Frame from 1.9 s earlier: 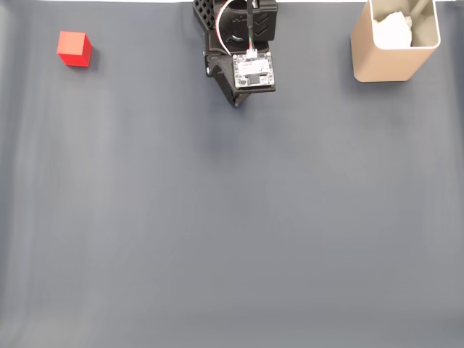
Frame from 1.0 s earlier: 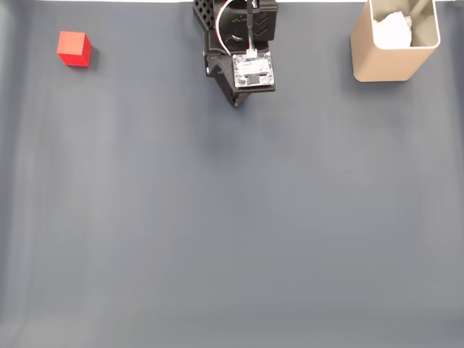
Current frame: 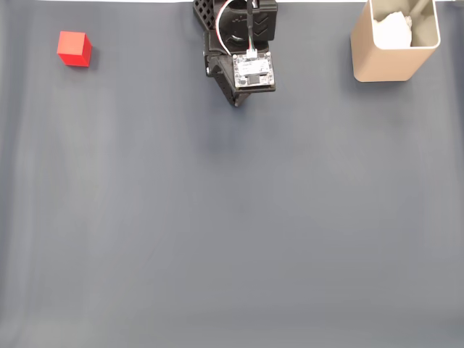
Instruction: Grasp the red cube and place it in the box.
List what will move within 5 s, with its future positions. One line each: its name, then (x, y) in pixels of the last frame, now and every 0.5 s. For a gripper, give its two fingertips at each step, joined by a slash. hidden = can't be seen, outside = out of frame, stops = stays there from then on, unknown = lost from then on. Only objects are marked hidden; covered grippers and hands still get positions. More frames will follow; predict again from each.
black robot gripper: (234, 105)/(238, 105) (233, 111)/(237, 111) (233, 116)/(237, 117) (225, 120)/(229, 122) (207, 120)/(212, 123) (188, 121)/(194, 124) (143, 92)/(148, 95) (98, 63)/(102, 67) (83, 46)/(86, 50) (69, 37)/(70, 41) (75, 25)/(75, 32)

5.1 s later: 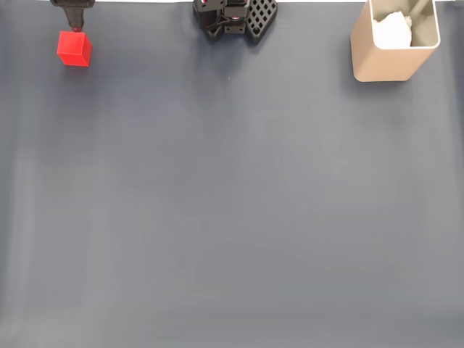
black robot gripper: (78, 22)/(78, 30) (85, 15)/(86, 49) (81, 18)/(80, 65) (76, 26)/(70, 76) (72, 31)/(64, 84) (70, 31)/(61, 81) (70, 29)/(59, 76) (71, 30)/(60, 76) (75, 31)/(67, 76) (78, 33)/(72, 78) (79, 37)/(73, 84)

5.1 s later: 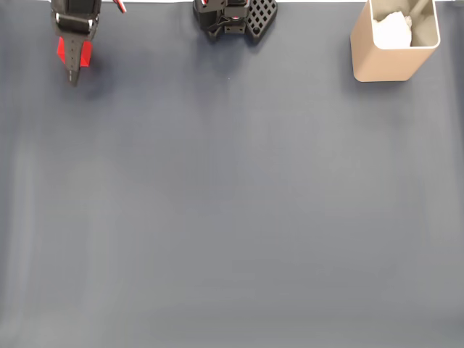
red cube: (75, 49) (75, 52) (75, 53) (75, 54) (75, 57) (69, 73) (61, 93) (54, 112) (112, 167) (229, 183) (312, 143)
black robot gripper: (79, 38)/(73, 85) (78, 41)/(71, 89) (76, 42)/(65, 89) (75, 43)/(65, 84) (76, 46)/(74, 74) (70, 62)/(72, 88) (61, 80)/(68, 107) (52, 98)/(64, 127) (98, 149)/(133, 177) (208, 176)/(252, 181) (292, 144)/(331, 133)

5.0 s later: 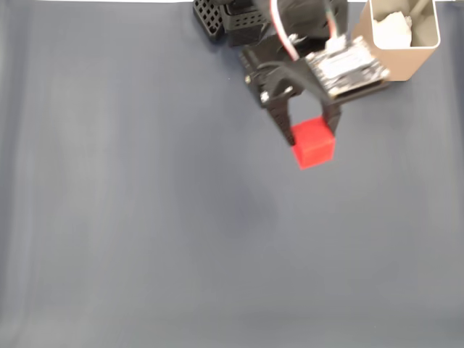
red cube: (312, 143) (365, 89) (397, 51) (412, 25) (419, 8) (422, 2) (419, 5) (416, 9) (411, 16) (392, 30) (392, 32)
black robot gripper: (292, 144)/(331, 133) (347, 97)/(378, 72) (384, 60)/(403, 33) (404, 36)/(413, 12) (415, 19)/(418, 2) (419, 12)/(421, 0) (417, 15)/(418, 0) (413, 19)/(416, 0) (417, 22)/(418, 0) (427, 23)/(425, 0) (420, 26)/(420, 2)

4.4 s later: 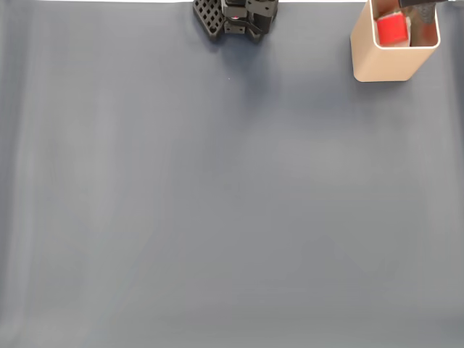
black robot gripper: (428, 22)/(426, 0) (422, 26)/(421, 1) (415, 29)/(416, 3) (406, 45)/(408, 22) (393, 79)/(396, 68) (344, 120)/(348, 116) (261, 147)/(267, 146) (229, 141)/(236, 142) (228, 135)/(234, 136) (228, 127)/(232, 128) (231, 110)/(235, 110)

